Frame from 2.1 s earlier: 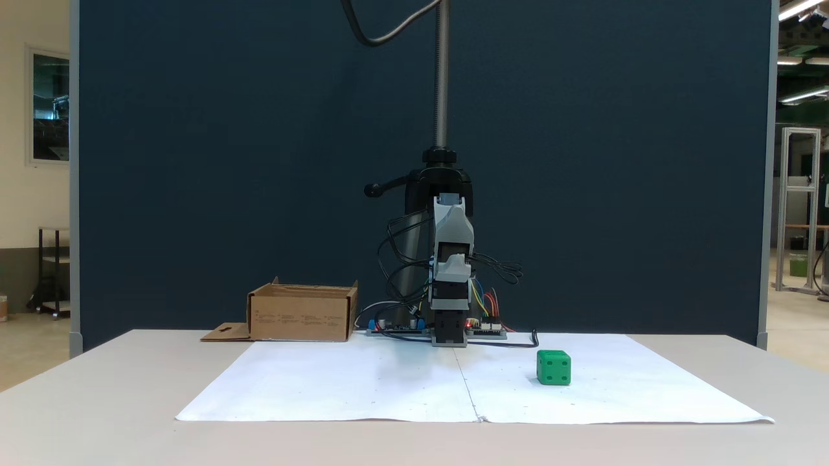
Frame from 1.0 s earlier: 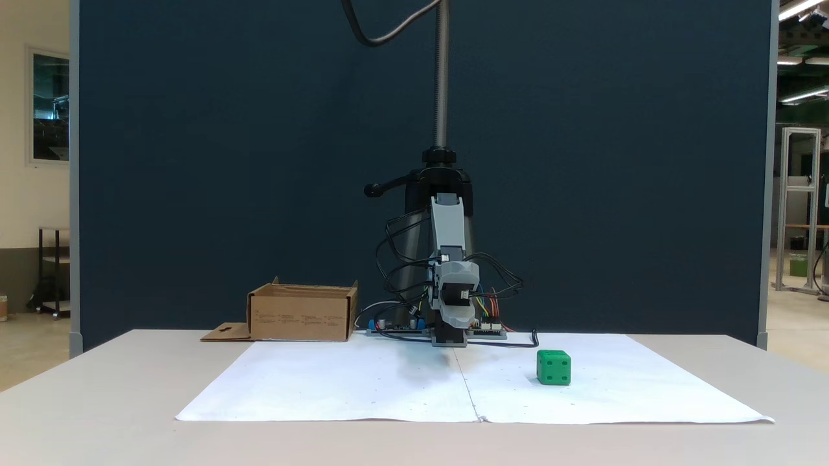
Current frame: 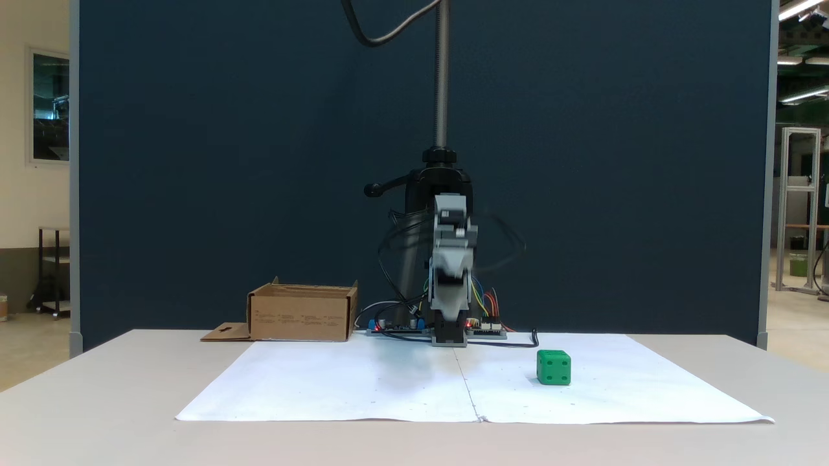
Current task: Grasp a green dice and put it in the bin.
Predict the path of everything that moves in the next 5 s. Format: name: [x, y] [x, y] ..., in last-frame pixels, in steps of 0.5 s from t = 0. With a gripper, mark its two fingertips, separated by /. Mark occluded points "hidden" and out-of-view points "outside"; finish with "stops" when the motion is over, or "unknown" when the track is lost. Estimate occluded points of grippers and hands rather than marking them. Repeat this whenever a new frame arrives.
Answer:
gripper: [457, 222]/[459, 264] [468, 212]/[465, 247] [519, 263]/[495, 281] [555, 277]/[522, 292] [565, 288]/[528, 299] [573, 308]/[533, 316] [591, 317]/[548, 326] [611, 332]/[567, 341] [622, 347]/[577, 356] [632, 352]/[587, 361] [635, 359]/[590, 369]

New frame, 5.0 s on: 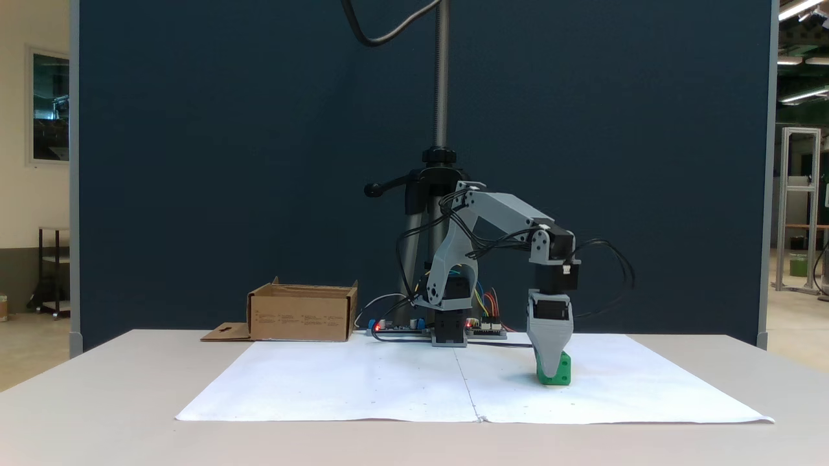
green dice: [553, 368] [553, 368] [553, 368] [552, 367] [508, 341] [398, 293] [319, 270] [307, 268] [303, 282] hidden hidden
gripper: [634, 361]/[590, 371] [639, 370]/[595, 379] [637, 371]/[598, 379] [623, 376]/[597, 382] [589, 358]/[565, 364] [370, 267]/[368, 282] [256, 237]/[269, 253] [268, 229]/[276, 243] [264, 257]/[270, 269] [262, 252]/[270, 271] [251, 186]/[261, 212]

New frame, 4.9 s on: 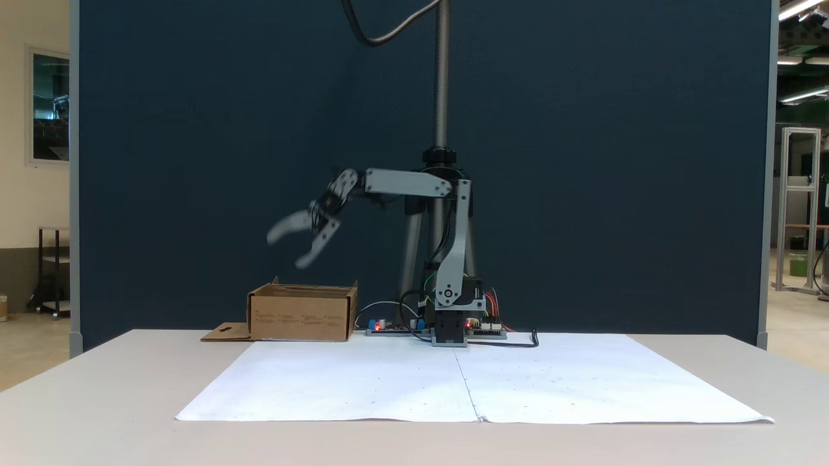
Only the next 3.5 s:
gripper: [253, 208]/[263, 232] [273, 165]/[285, 202] [422, 174]/[422, 217] [471, 211]/[467, 254] [465, 241]/[465, 282] [461, 244]/[463, 284] [460, 211]/[462, 249] [459, 190]/[462, 223]

